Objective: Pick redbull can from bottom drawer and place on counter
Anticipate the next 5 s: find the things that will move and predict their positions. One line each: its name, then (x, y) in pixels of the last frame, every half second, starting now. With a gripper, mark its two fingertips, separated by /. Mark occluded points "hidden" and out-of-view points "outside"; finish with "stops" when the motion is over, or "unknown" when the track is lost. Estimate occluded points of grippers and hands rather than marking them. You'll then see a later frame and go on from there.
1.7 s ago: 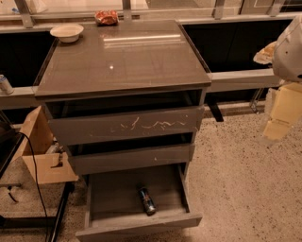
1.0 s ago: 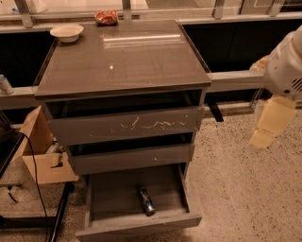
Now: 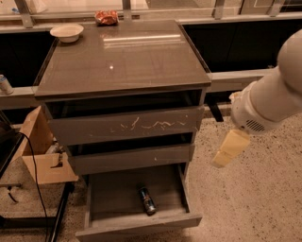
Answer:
robot gripper: (218, 167)/(212, 161) (209, 174)/(204, 168) (198, 183)/(193, 177) (185, 195)/(181, 188) (177, 201)/(173, 195) (170, 206)/(167, 200) (164, 210)/(161, 204) (159, 206)/(158, 199) (155, 205)/(154, 197) (151, 203)/(151, 196) (147, 200)/(149, 192)

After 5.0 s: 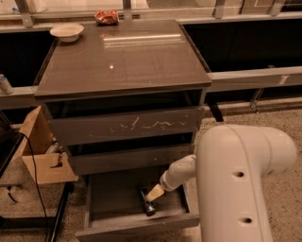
blue and silver Red Bull can: (147, 201) (147, 201) (147, 201) (147, 201) (147, 201) (147, 201) (147, 201) (147, 201) (147, 201) (151, 198) (152, 198)
robot gripper: (147, 200)/(149, 192) (145, 197)/(148, 190) (144, 198)/(148, 191) (142, 201)/(149, 193) (138, 205)/(152, 196) (137, 206)/(154, 197) (135, 207)/(156, 197) (136, 206)/(157, 197) (140, 204)/(157, 196) (145, 201)/(156, 196) (146, 200)/(156, 196)

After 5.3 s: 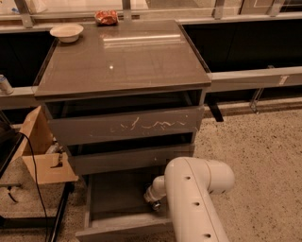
blue and silver Red Bull can: (152, 198) (152, 196) (151, 192) (150, 190) (151, 195) (150, 196) (150, 196) (149, 194) (148, 192) stops
robot gripper: (146, 200)/(156, 196) (147, 199)/(156, 194) (146, 196)/(156, 190) (145, 195)/(154, 187) (147, 202)/(154, 190) (146, 202)/(154, 191) (146, 202)/(154, 191) (146, 203)/(152, 189) (145, 202)/(150, 186) stops

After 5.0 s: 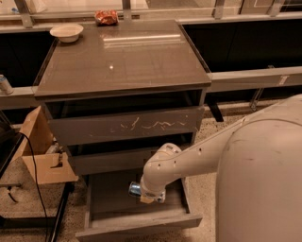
blue and silver Red Bull can: (147, 192) (144, 185) (143, 171) (142, 157) (142, 149) (143, 137) (145, 117) (144, 109) (142, 94) (136, 72) (129, 56)
robot gripper: (144, 202)/(149, 186) (142, 195)/(145, 178) (141, 181)/(143, 163) (140, 168)/(142, 149) (140, 160)/(142, 140) (140, 148)/(143, 129) (143, 127)/(145, 108) (142, 120)/(143, 100) (140, 106)/(140, 84) (136, 84)/(134, 63) (129, 68)/(127, 47)

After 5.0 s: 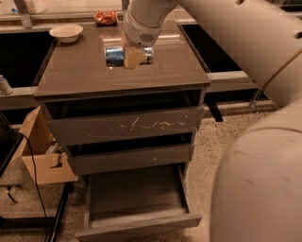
blue and silver Red Bull can: (129, 56) (127, 57) (125, 58) (124, 58) (123, 56) (121, 52) (119, 52) (122, 56) (123, 60) (122, 64) (122, 66)
robot gripper: (129, 68)/(127, 47) (127, 69)/(125, 48) (124, 70)/(124, 48) (123, 70)/(122, 48) (122, 69)/(122, 47) (120, 65)/(119, 44) (118, 64)/(118, 43) (121, 67)/(120, 47) (121, 71)/(121, 52) (121, 74)/(120, 56) (121, 76)/(120, 58)

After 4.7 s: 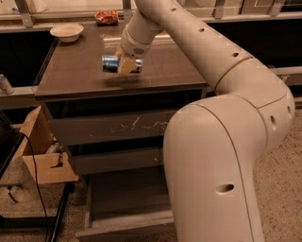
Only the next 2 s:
blue and silver Red Bull can: (122, 65) (122, 66) (121, 68) (120, 70) (121, 73)
robot gripper: (121, 75)/(120, 57) (121, 77)/(120, 58) (120, 79)/(119, 60) (120, 81)/(119, 62) (120, 83)/(119, 65)

